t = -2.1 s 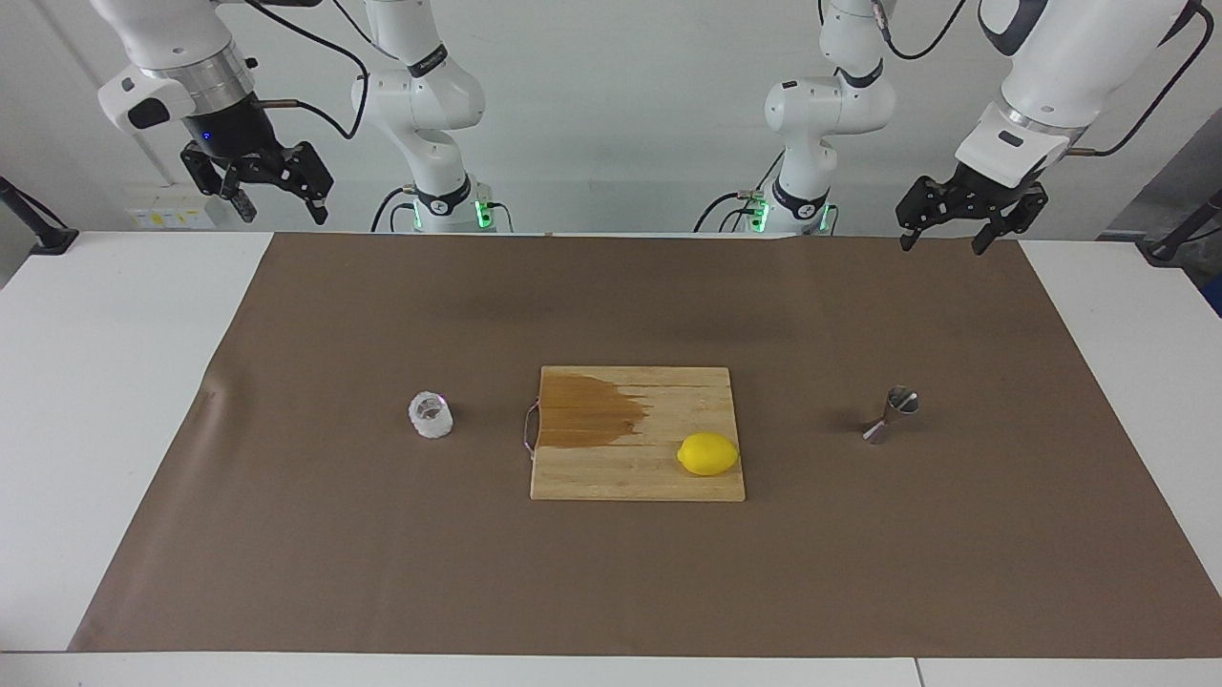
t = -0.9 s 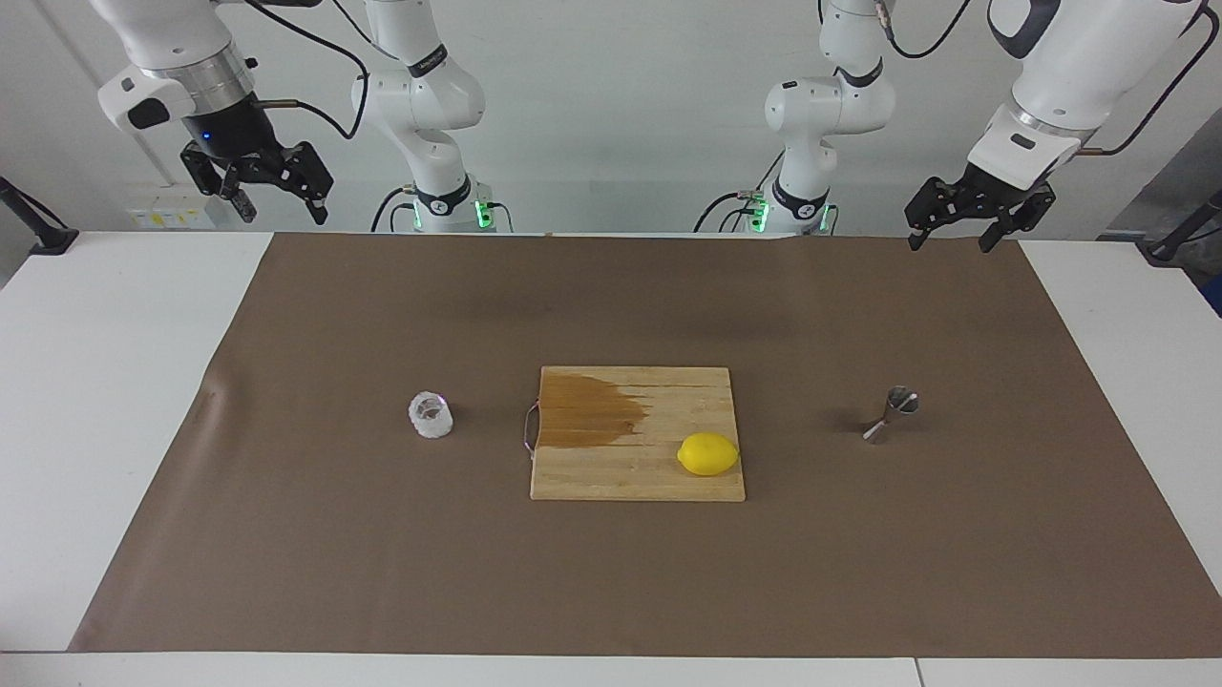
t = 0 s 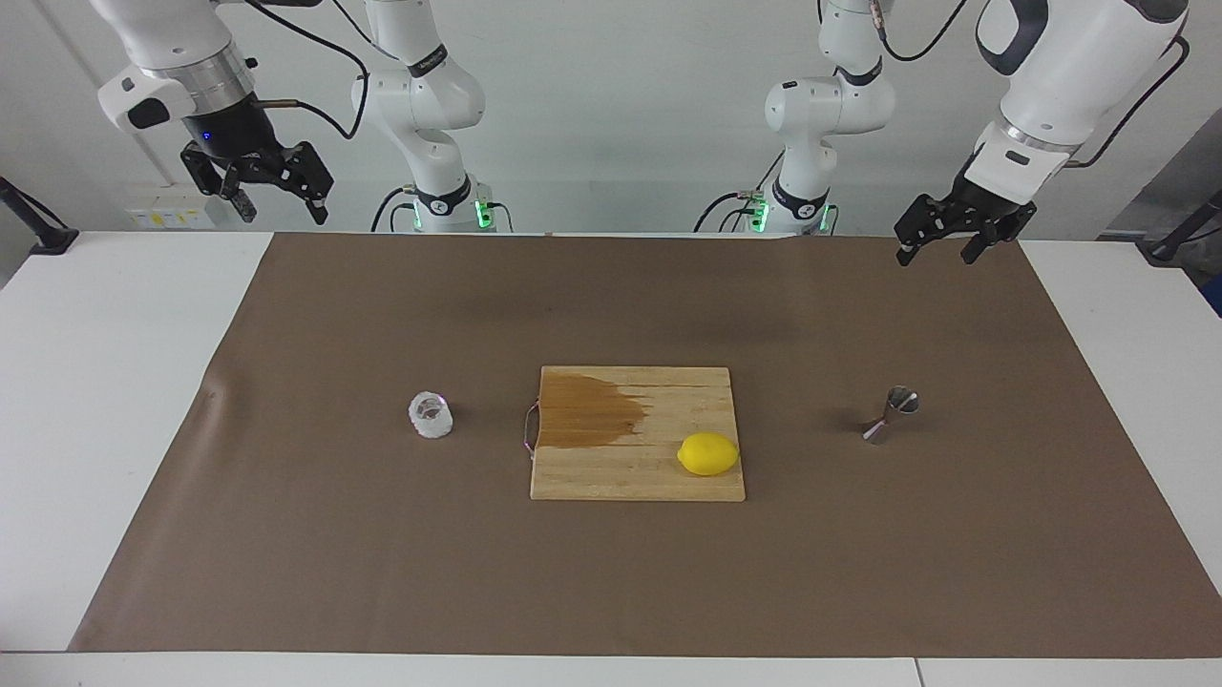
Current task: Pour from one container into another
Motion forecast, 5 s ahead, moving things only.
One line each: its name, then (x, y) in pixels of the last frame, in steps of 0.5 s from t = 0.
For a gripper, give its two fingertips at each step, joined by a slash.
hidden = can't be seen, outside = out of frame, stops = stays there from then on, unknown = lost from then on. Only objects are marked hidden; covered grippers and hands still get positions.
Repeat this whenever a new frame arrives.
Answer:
robot's left gripper: (906, 260)/(967, 257) (906, 277)/(946, 262) (912, 299)/(923, 269) (912, 337)/(900, 297) (938, 370)/(902, 328) (943, 387)/(896, 348) (950, 395)/(898, 361) (941, 398)/(888, 366) (923, 407)/(872, 375) (926, 410)/(874, 380) (932, 412)/(879, 382)

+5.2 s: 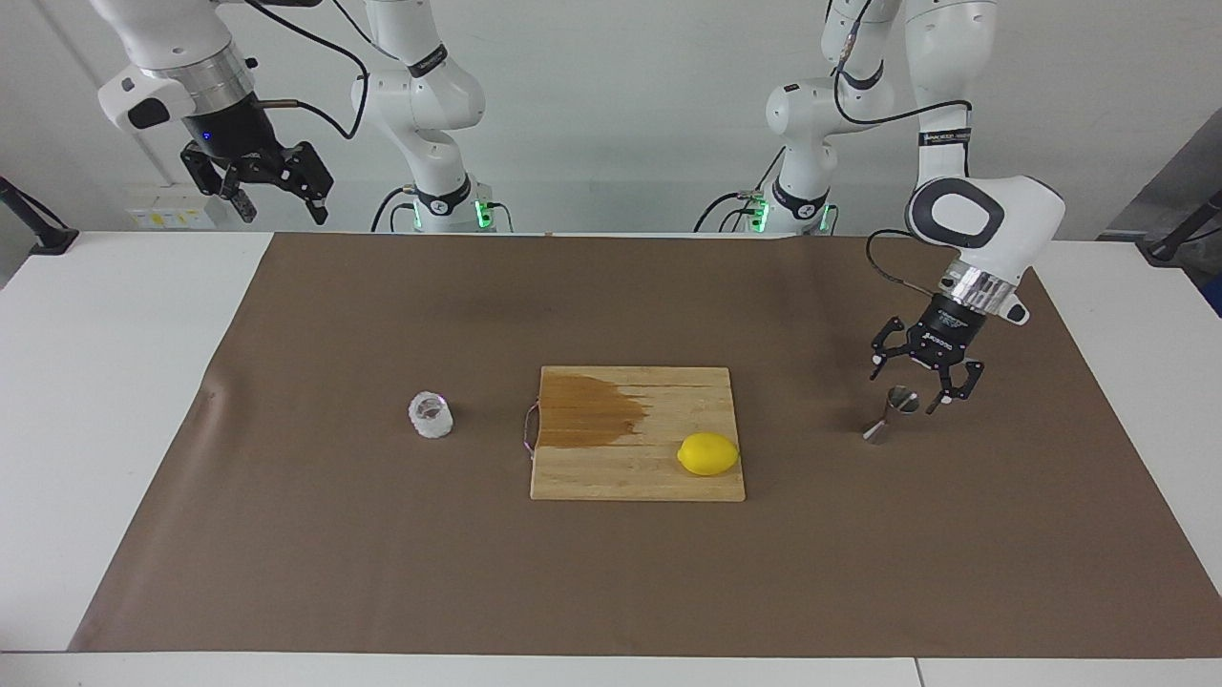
metal jigger: (890, 414) (890, 414) (890, 414) (888, 414) (884, 414) (879, 415) (836, 406) (706, 376) (651, 370) (637, 376) (613, 394)
robot's left gripper: (931, 414)/(878, 384) (925, 417)/(872, 388) (923, 418)/(873, 391) (909, 417)/(882, 402) (911, 419)/(884, 404) (887, 416)/(860, 397) (805, 398)/(781, 376) (713, 378)/(692, 356) (652, 372)/(632, 353) (630, 391)/(610, 374) (608, 395)/(590, 380)

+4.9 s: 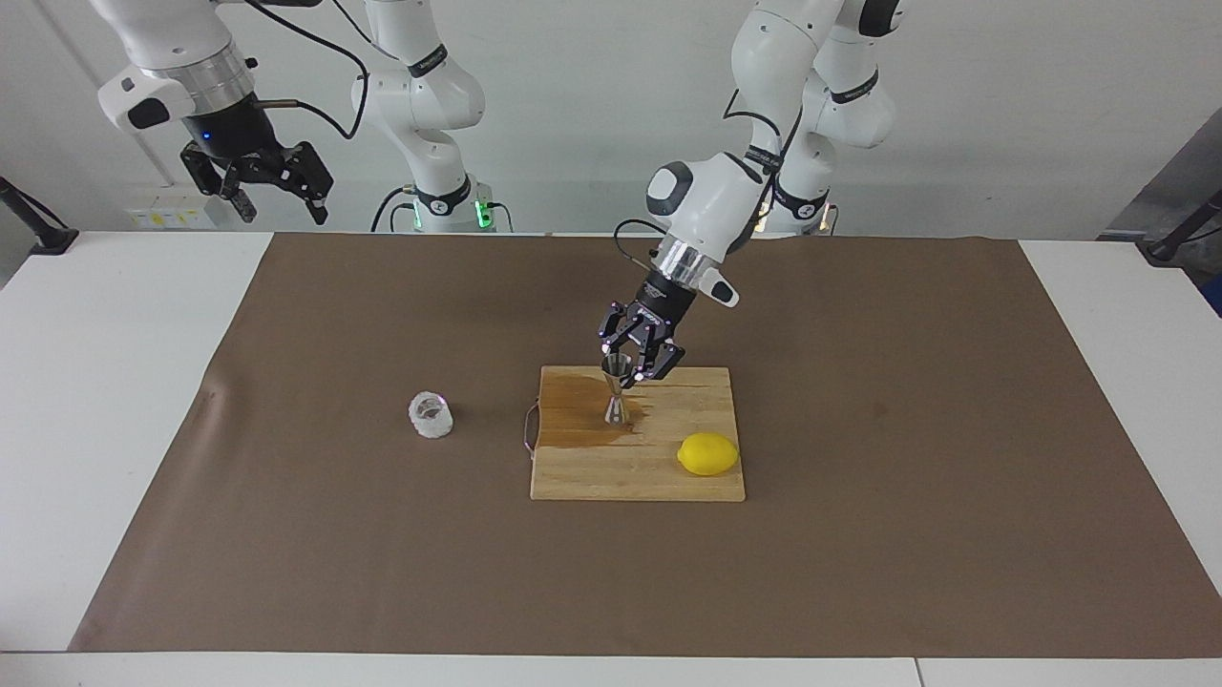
robot's left gripper: (612, 394)/(593, 378) (608, 397)/(590, 381) (608, 397)/(590, 382) (620, 399)/(584, 369) (613, 379)/(576, 346) (646, 377)/(612, 337) (700, 382)/(680, 339) (760, 366)/(765, 331) (808, 347)/(849, 325) (854, 319)/(911, 313) (898, 300)/(963, 297)
robot's right gripper: (254, 217)/(321, 219) (253, 217)/(320, 219) (257, 217)/(324, 218) (254, 231)/(327, 216) (238, 279)/(304, 244) (275, 323)/(319, 276) (343, 388)/(358, 336) (407, 424)/(412, 374) (421, 435)/(424, 386) (433, 440)/(437, 393) (441, 431)/(443, 406)

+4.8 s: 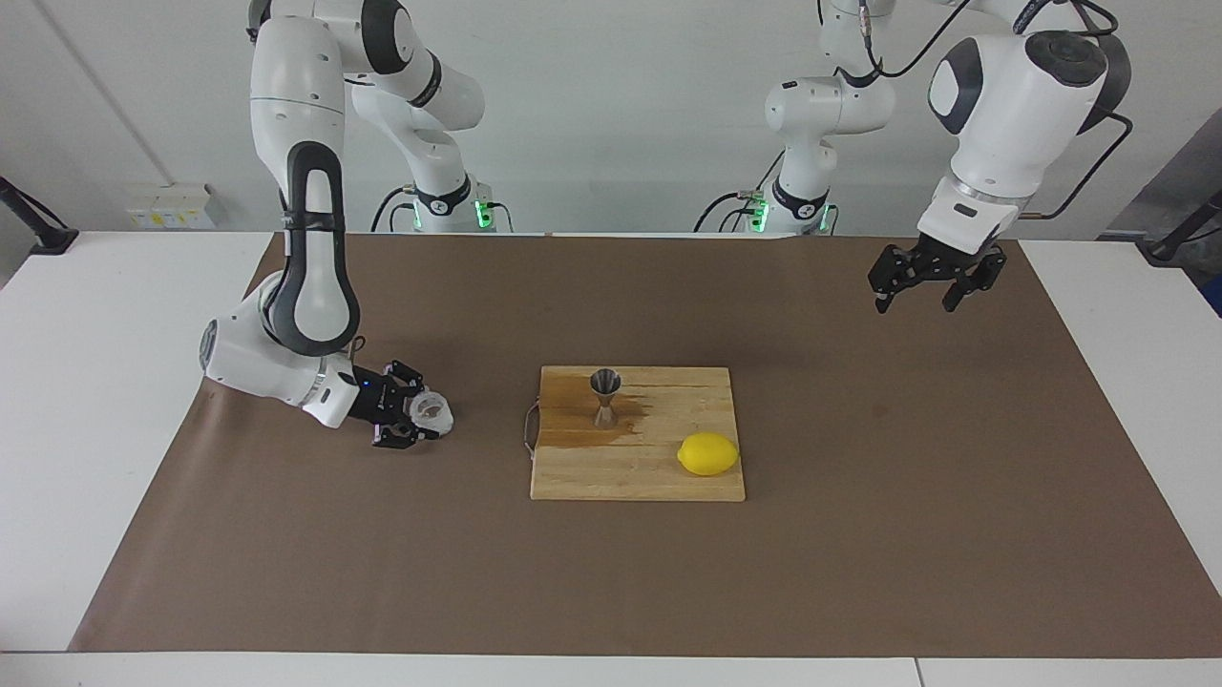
small clear glass cup: (431, 414) (443, 410) (492, 373) (532, 358) (562, 351) (583, 351) stops
robot's left gripper: (882, 309)/(945, 307) (909, 302)/(976, 299) (922, 304)/(988, 303) (919, 300)/(985, 300) (913, 278)/(979, 276) (914, 272)/(980, 270) (916, 272)/(981, 269) (913, 271)/(978, 269) (901, 268)/(967, 268) stops
robot's right gripper: (436, 437)/(440, 400) (449, 430)/(452, 404) (490, 398)/(495, 370) (531, 376)/(536, 348) (550, 374)/(559, 348) (567, 372)/(576, 347) (571, 377)/(580, 353) stops

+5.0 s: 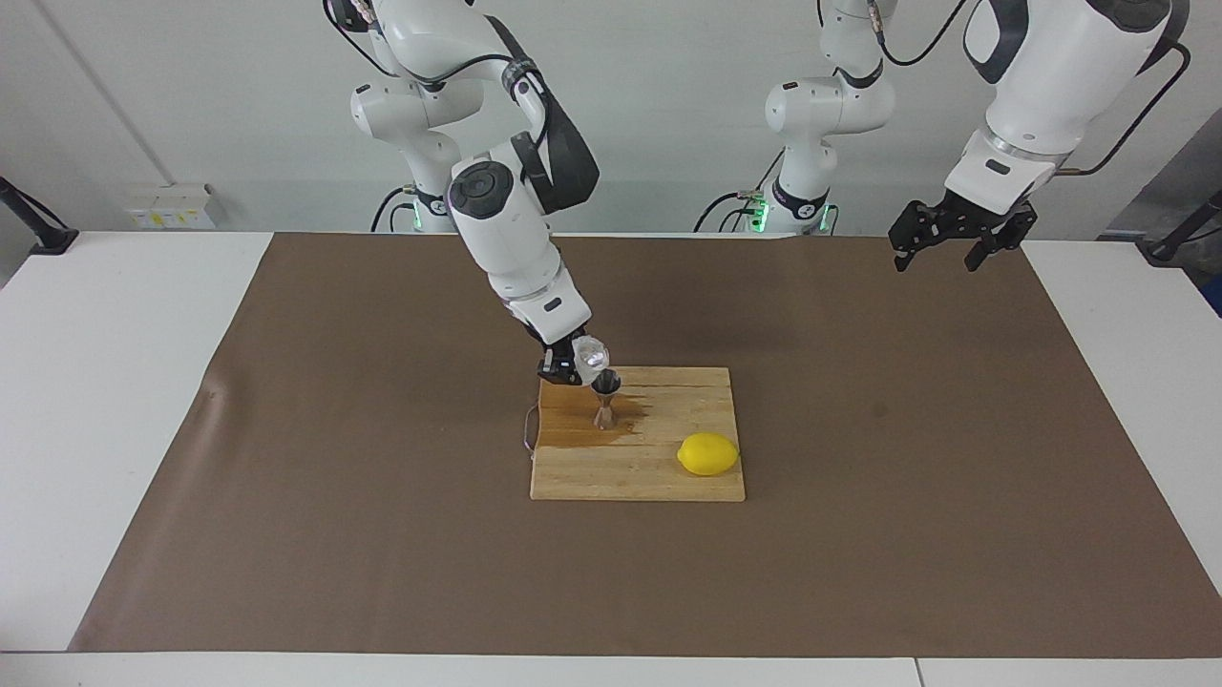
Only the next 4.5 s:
small clear glass cup: (590, 357) (586, 359) (528, 374) (467, 387) (426, 399) stops
robot's right gripper: (577, 381)/(584, 355) (561, 387)/(565, 360) (493, 405)/(495, 378) (436, 415)/(438, 391) (423, 425)/(426, 401) (422, 423)/(430, 379) (405, 395)/(426, 347) (369, 383)/(410, 344) (362, 324)/(418, 305) (326, 239)/(390, 239)

